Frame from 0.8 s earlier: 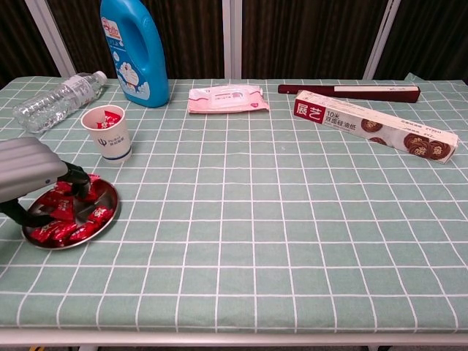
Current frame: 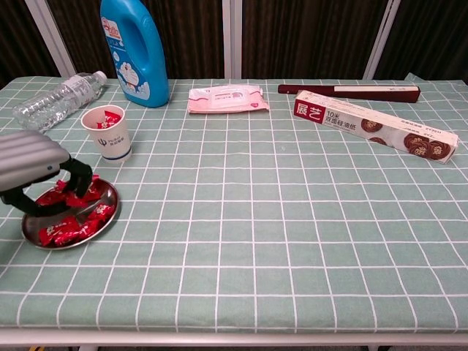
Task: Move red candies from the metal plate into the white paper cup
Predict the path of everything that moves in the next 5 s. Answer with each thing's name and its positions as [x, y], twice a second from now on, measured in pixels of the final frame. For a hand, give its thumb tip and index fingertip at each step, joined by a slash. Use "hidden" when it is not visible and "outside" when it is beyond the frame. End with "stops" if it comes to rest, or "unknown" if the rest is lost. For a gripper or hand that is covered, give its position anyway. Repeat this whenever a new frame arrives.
red wrapped candy: [78, 199] [89, 99] [103, 117] [97, 121] stops
red wrapped candy: [56, 195] [56, 195] [56, 195] [56, 195] [56, 195] [56, 197] [58, 198] [57, 199] [52, 199] [66, 162] [94, 100]
left robot hand: [69, 206]/[80, 196] [90, 107]/[97, 97] [97, 112]/[107, 105] [59, 120]/[79, 97] [37, 173]/[58, 152] [43, 207]/[65, 187] [52, 213]/[74, 193] [55, 212]/[71, 195] [57, 209]/[63, 197] [75, 168]/[78, 161] [103, 105]/[105, 98]

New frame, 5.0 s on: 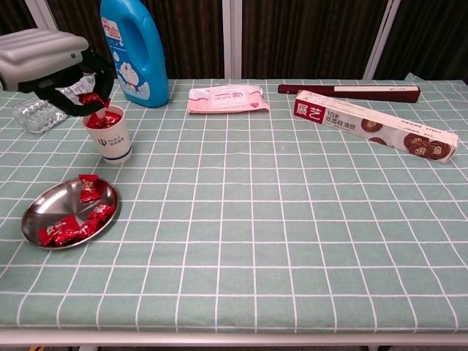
red wrapped candy: [94, 100] [105, 118] stops
red wrapped candy: [89, 188] [89, 188] [89, 188] [89, 188] [85, 189] [78, 192] [70, 194] [62, 196] [58, 195] [92, 129] [113, 105]
left robot hand: [103, 105]/[105, 98] [104, 117]/[113, 109] [72, 109]/[95, 80] [73, 174]/[97, 157] [75, 196]/[98, 181] [66, 202]/[88, 186] [71, 204]/[83, 191] [65, 204]/[75, 192] [63, 200]/[70, 192] [99, 132]/[103, 124] [118, 108]/[121, 101]

